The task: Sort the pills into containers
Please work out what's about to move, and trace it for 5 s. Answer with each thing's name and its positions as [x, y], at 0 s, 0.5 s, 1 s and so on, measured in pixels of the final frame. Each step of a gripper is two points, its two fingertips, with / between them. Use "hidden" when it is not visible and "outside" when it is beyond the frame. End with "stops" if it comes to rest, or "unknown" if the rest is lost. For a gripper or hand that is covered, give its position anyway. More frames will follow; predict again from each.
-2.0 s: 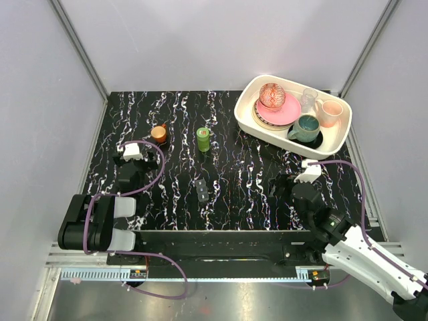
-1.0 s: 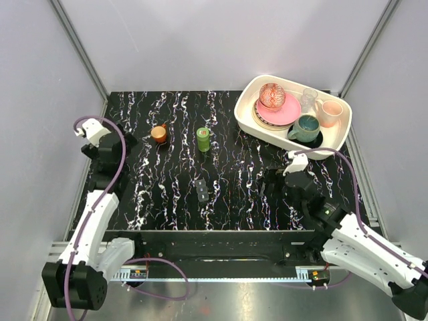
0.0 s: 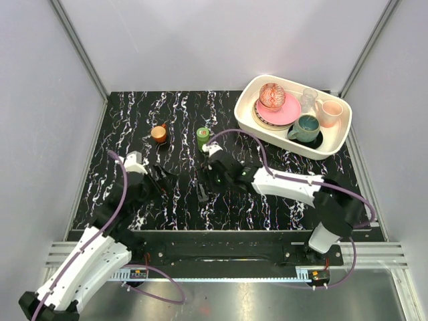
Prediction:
dark grey pill organizer: [202, 191] [202, 191] [208, 190] [216, 191] [215, 193] [213, 194] [213, 194] [213, 194] [212, 193] [206, 197] [201, 199]
robot's left gripper: [158, 183]/[176, 176] [153, 189]/[171, 182] [153, 189]/[171, 182] [154, 191]/[171, 183] [155, 193]/[172, 184] [156, 193]/[173, 185] [156, 193]/[174, 185] [156, 193]/[174, 185] [155, 195]/[173, 186] [155, 195]/[173, 186] [154, 191]/[171, 183]
robot's right gripper: [200, 192]/[217, 185] [190, 186]/[190, 186] [199, 187]/[199, 187] [225, 184]/[225, 184] [231, 194]/[231, 194] [220, 198]/[232, 190] [222, 188]/[222, 188] [227, 195]/[227, 195] [223, 187]/[223, 187] [217, 186]/[217, 186] [210, 185]/[225, 176]

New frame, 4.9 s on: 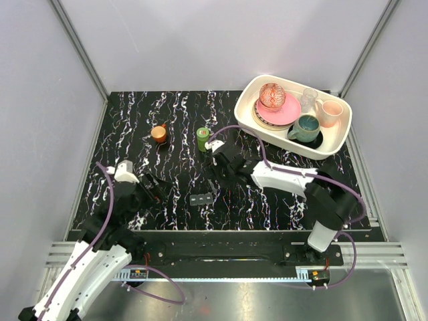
robot's left gripper: [154, 192]/[171, 184] [156, 186]/[173, 180] [158, 191]/[173, 185] [158, 191]/[173, 184] [161, 189]/[176, 183] [161, 190]/[176, 184] [161, 190]/[176, 184] [161, 190]/[176, 184] [161, 191]/[177, 184] [162, 191]/[177, 185] [173, 185]/[185, 178]
robot's right gripper: [211, 186]/[226, 178] [210, 195]/[216, 189] [199, 185]/[199, 185] [206, 191]/[206, 191] [212, 198]/[212, 198] [223, 196]/[223, 196] [205, 207]/[215, 195] [204, 215]/[214, 201] [204, 212]/[212, 199] [206, 210]/[211, 202] [207, 208]/[212, 200]

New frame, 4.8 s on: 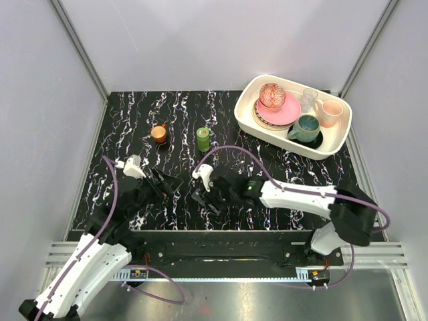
dark grey pill organizer: [203, 199] [201, 197] [200, 196] [200, 196] [198, 197] [198, 196] [200, 192] [202, 187] stops
robot's left gripper: [168, 187]/[181, 180] [180, 183]/[190, 176] [186, 187]/[195, 182] [194, 187]/[199, 184] [197, 187]/[197, 187] [195, 190]/[202, 184] [199, 187]/[203, 183] [202, 186]/[204, 184] stops
robot's right gripper: [207, 209]/[213, 201] [206, 207]/[211, 199] [205, 207]/[211, 199] [205, 206]/[210, 199] [205, 209]/[210, 202] [205, 207]/[210, 199] [205, 203]/[210, 195] [204, 196]/[210, 189] [205, 198]/[211, 190] [205, 198]/[211, 191] [206, 194]/[212, 189]

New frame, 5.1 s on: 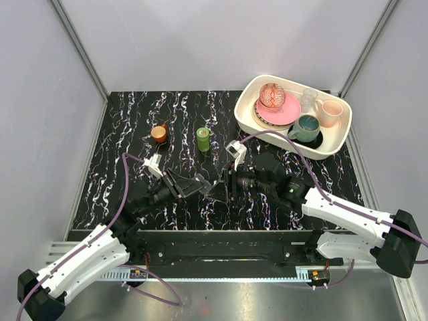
dark grey pill organizer: [204, 185] [205, 187] [205, 187] [207, 189] [215, 192] [230, 196] [238, 199] [238, 199] [238, 199] [238, 199] [235, 201]
robot's left gripper: [203, 185]/[204, 183] [203, 185]/[204, 183] [202, 185]/[204, 184] [202, 186]/[204, 185] [210, 194]/[213, 193] [225, 196]/[229, 195] [224, 196]/[231, 194] [228, 184]/[235, 183] [233, 189]/[233, 189] [239, 187]/[239, 187] [233, 194]/[233, 194]
robot's right gripper: [206, 194]/[212, 188] [212, 184]/[219, 179] [216, 184]/[224, 180] [222, 182]/[230, 178] [241, 171]/[252, 166] [245, 178]/[256, 173] [245, 177]/[258, 172] [247, 177]/[261, 172] [254, 175]/[265, 172] stops

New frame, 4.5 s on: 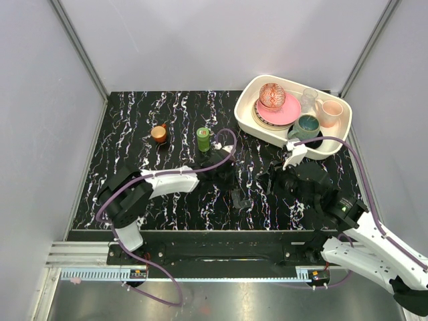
dark grey pill organizer: [238, 199] [235, 202] [231, 205] [230, 206] [230, 206] [230, 206] [228, 203] stops
robot's left gripper: [239, 188]/[239, 188] [233, 194]/[233, 194] [227, 195]/[227, 195] [210, 190]/[210, 190] [199, 196]/[199, 196] [198, 196]/[198, 196] [196, 197]/[196, 197] [194, 197]/[194, 197] [192, 197]/[192, 197] [190, 199]/[190, 199] [186, 200]/[190, 199]
robot's right gripper: [256, 177]/[266, 174] [256, 177]/[266, 174] [256, 177]/[266, 174] [244, 204]/[244, 204] [234, 218]/[234, 218] [231, 217]/[231, 217] [224, 212]/[224, 212] [217, 207]/[217, 207] [215, 202]/[215, 202] [199, 159]/[216, 151] [192, 138]/[210, 130]

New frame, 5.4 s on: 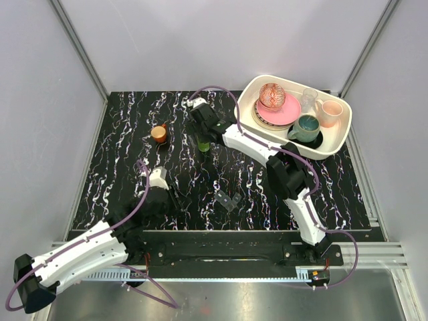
green pill bottle: [203, 139] [203, 139] [209, 148] [214, 161] [218, 168] [221, 171] [222, 173] [224, 173] [222, 170] stops
robot's left gripper: [185, 201]/[189, 200] [182, 201]/[188, 199] [175, 200]/[191, 198] [189, 181]/[206, 189] [214, 178]/[230, 193] [218, 177]/[234, 192] [223, 180]/[232, 189] [223, 183]/[231, 191] [221, 184]/[229, 191] [221, 184]/[230, 190] [221, 182]/[230, 187]
robot's right gripper: [195, 141]/[213, 133] [198, 143]/[210, 138] [205, 152]/[215, 147] [213, 158]/[221, 154] [217, 173]/[225, 171] [217, 178]/[224, 177] [217, 179]/[224, 178] [217, 178]/[225, 178] [220, 157]/[227, 158] [221, 153]/[229, 155] [218, 159]/[226, 160]

